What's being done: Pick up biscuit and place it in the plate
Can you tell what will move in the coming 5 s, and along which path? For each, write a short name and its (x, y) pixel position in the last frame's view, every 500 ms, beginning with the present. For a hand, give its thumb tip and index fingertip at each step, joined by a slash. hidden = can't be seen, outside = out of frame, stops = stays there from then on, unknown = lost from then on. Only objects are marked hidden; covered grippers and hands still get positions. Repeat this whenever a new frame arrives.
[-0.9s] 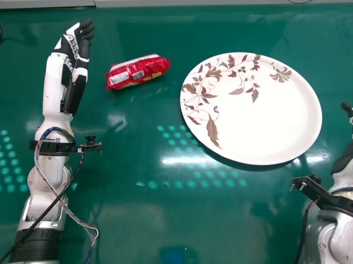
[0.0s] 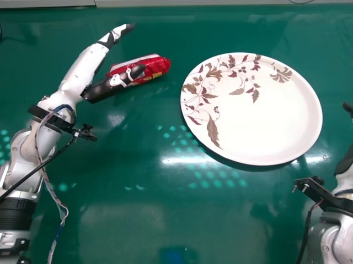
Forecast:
red biscuit packet: (138, 71) (138, 71) (138, 71) (138, 71) (138, 70) (137, 68) (150, 59) (167, 47) (183, 35) (204, 50) (225, 72)
left robot hand: (144, 67)/(134, 26) (147, 67)/(135, 29) (149, 68)/(136, 33) (148, 71)/(135, 40) (146, 74)/(134, 47) (144, 77)/(133, 55) (155, 70)/(145, 46) (171, 61)/(161, 34) (186, 51)/(176, 22) (205, 65)/(197, 37) (226, 85)/(220, 58)

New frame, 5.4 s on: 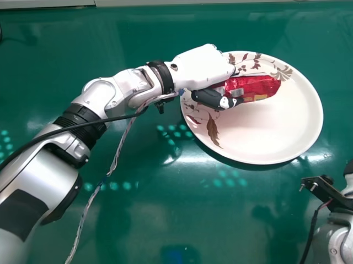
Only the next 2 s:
left robot hand: (243, 100)/(238, 75) (243, 99)/(250, 64) (243, 99)/(259, 55) (236, 91)/(247, 45) (201, 45)/(195, 10)

